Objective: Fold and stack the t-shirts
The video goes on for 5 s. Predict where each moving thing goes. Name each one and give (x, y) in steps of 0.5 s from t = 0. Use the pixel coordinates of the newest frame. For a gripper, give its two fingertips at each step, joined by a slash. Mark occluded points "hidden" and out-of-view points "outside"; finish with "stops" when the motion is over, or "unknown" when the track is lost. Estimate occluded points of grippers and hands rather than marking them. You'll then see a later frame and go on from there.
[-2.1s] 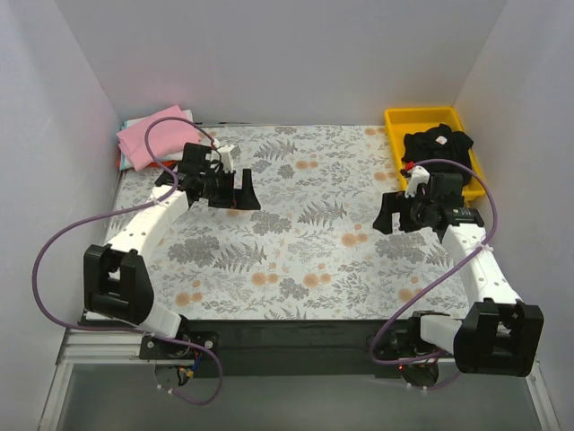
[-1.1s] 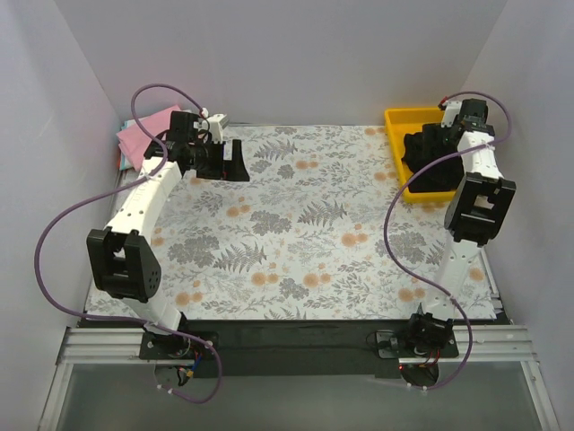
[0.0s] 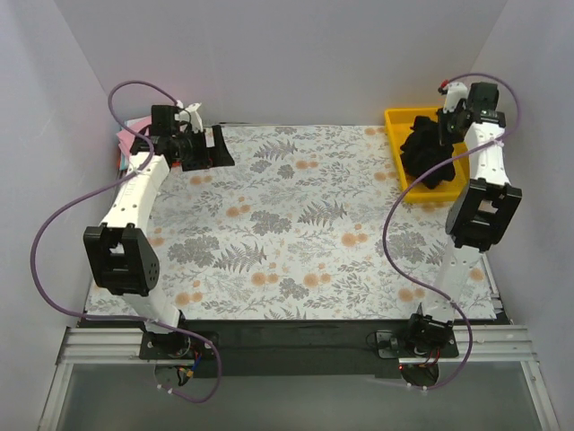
black t-shirt: (429, 151) (359, 151) (272, 237) (271, 239) (270, 239) (270, 239) (274, 241) (277, 244) (256, 254) stops
robot's left gripper: (210, 166)/(233, 163) (190, 146)/(213, 142) (208, 200)/(226, 208) (224, 246)/(235, 256) (239, 196)/(256, 205) (239, 192)/(252, 196) (212, 196)/(212, 196) (188, 232)/(188, 232) (173, 255)/(180, 259) (212, 200)/(220, 211) (246, 216)/(246, 231)
robot's right gripper: (436, 138)/(437, 138) (347, 122)/(356, 108) (334, 228)/(345, 205) (325, 256)/(335, 245) (323, 266)/(323, 266) (335, 255)/(335, 255) (367, 241)/(367, 241) (367, 207)/(367, 207) (352, 221)/(360, 214) (363, 221)/(372, 215) (353, 226)/(360, 220)

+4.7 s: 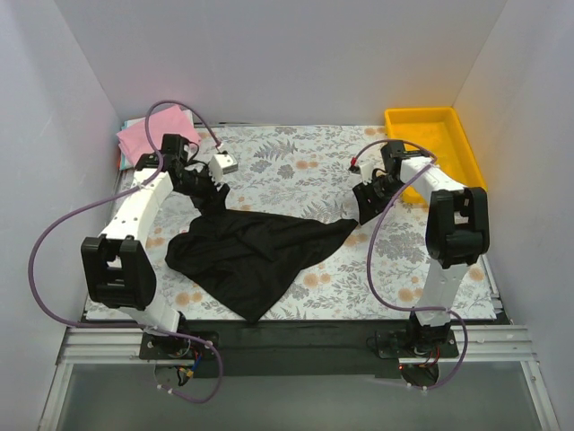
black t-shirt: (255, 255) (255, 255) (255, 255) (255, 255) (253, 246) (256, 237) (260, 236) (278, 211) (283, 169) (282, 174) (285, 206)
robot's left gripper: (220, 202)/(226, 214) (252, 220)/(250, 236) (273, 249)/(265, 260) (276, 253)/(268, 262) (274, 247)/(274, 247) (263, 221)/(263, 222) (266, 234)/(266, 234) (230, 157)/(230, 157) (157, 100)/(157, 100) (98, 103)/(98, 103) (125, 92)/(125, 92)
robot's right gripper: (361, 223)/(370, 217) (354, 224)/(358, 221) (353, 230)/(353, 230) (352, 229)/(352, 229) (362, 222)/(362, 222) (367, 208)/(367, 208) (368, 210)/(368, 210) (385, 176)/(385, 176) (418, 118)/(418, 118) (466, 108)/(466, 108) (436, 84)/(436, 84)

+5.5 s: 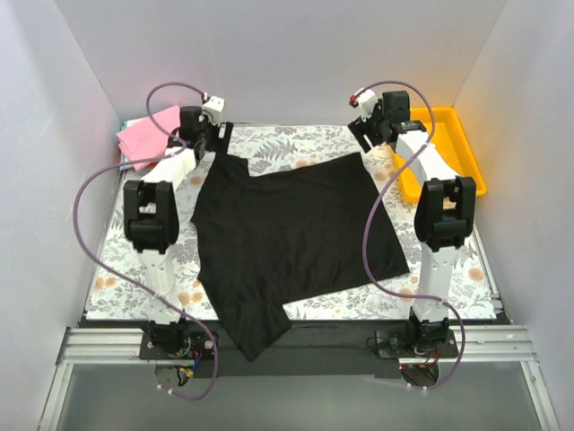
black t-shirt: (287, 239) (287, 239) (287, 239) (278, 238) stops
robot's left gripper: (204, 134)/(226, 142) (209, 172)/(230, 182) (206, 249)/(219, 255) (192, 244)/(205, 249) (197, 190)/(214, 198) (211, 146)/(228, 148) (212, 148)/(229, 149) (212, 151)/(230, 152) (221, 149)/(237, 153) (227, 147)/(227, 147) (224, 142)/(224, 142)
robot's right gripper: (361, 140)/(379, 125) (371, 171)/(390, 153) (380, 233)/(390, 220) (375, 265)/(380, 252) (364, 239)/(370, 226) (352, 156)/(362, 148) (352, 160)/(362, 152) (351, 164)/(356, 160) (353, 162)/(353, 162) (353, 162)/(353, 162) (360, 156)/(360, 156)

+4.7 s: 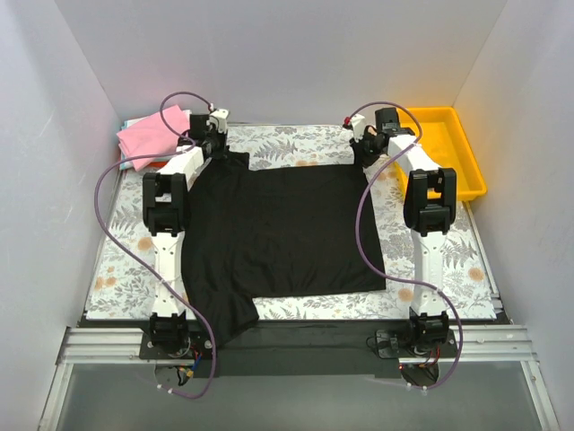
black t-shirt: (274, 237) (274, 240) (274, 246) (274, 251) stops
robot's left gripper: (227, 151)/(227, 151) (222, 143)/(222, 143) (216, 163)/(216, 163) (215, 200)/(215, 200) (213, 217)/(213, 217) (212, 223)/(218, 227) (221, 202)/(229, 208) (222, 217)/(231, 222) (227, 225)/(231, 227) (241, 239)/(241, 239) (233, 219)/(244, 229)
robot's right gripper: (356, 163)/(356, 163) (361, 159)/(361, 159) (364, 170)/(364, 170) (365, 194)/(365, 194) (367, 197)/(367, 197) (367, 206)/(369, 202) (360, 189)/(361, 186) (355, 208)/(356, 206) (357, 213)/(359, 211) (362, 217)/(363, 215) (363, 219)/(364, 217)

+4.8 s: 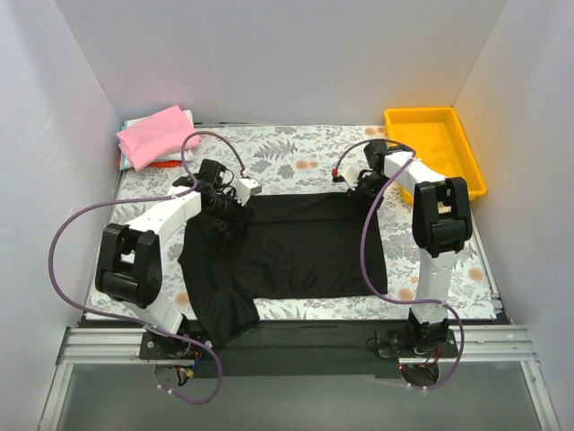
black t-shirt: (274, 252) (274, 252) (274, 252) (274, 252) (274, 252) (272, 234) (270, 219) stops
robot's left gripper: (238, 230)/(246, 238) (228, 214)/(241, 224) (240, 229)/(240, 229) (241, 236)/(245, 241) (216, 222)/(223, 224) (213, 196)/(219, 197) (205, 180)/(220, 187) (202, 237)/(213, 248) (195, 251)/(206, 263) (194, 262)/(203, 276) (203, 270)/(208, 288)
robot's right gripper: (363, 219)/(364, 217) (363, 220)/(364, 218) (363, 220)/(364, 218) (363, 215)/(364, 213) (361, 204)/(363, 202) (359, 189)/(361, 187) (356, 188)/(369, 172) (361, 265)/(365, 248) (363, 258)/(367, 245) (366, 262)/(367, 258) (366, 258)/(366, 258)

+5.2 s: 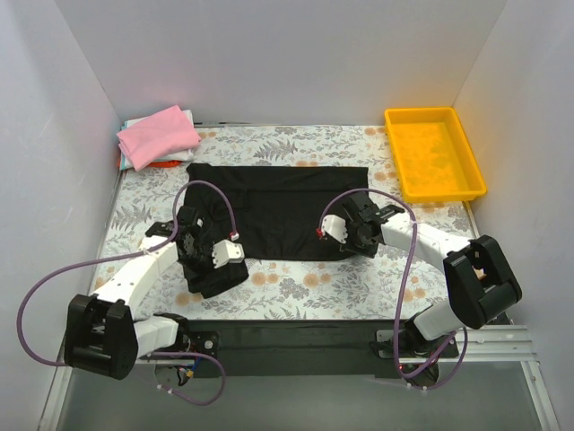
black t-shirt: (270, 219) (270, 219) (274, 218) (277, 211) (277, 206) stops
robot's left gripper: (205, 272)/(208, 290) (203, 276)/(206, 290) (204, 283)/(204, 283) (203, 235)/(203, 235) (206, 205)/(206, 205) (208, 190)/(208, 190) (207, 190)/(207, 190) (193, 187)/(199, 191) (202, 200)/(209, 201) (214, 207)/(219, 206) (215, 182)/(221, 182)
robot's right gripper: (364, 251)/(364, 251) (364, 249)/(364, 249) (366, 252)/(366, 252) (374, 239)/(374, 239) (368, 212)/(368, 212) (366, 203)/(366, 203) (365, 201)/(365, 201) (367, 204)/(370, 197) (354, 207)/(355, 204) (350, 215)/(352, 212) (351, 215)/(352, 213)

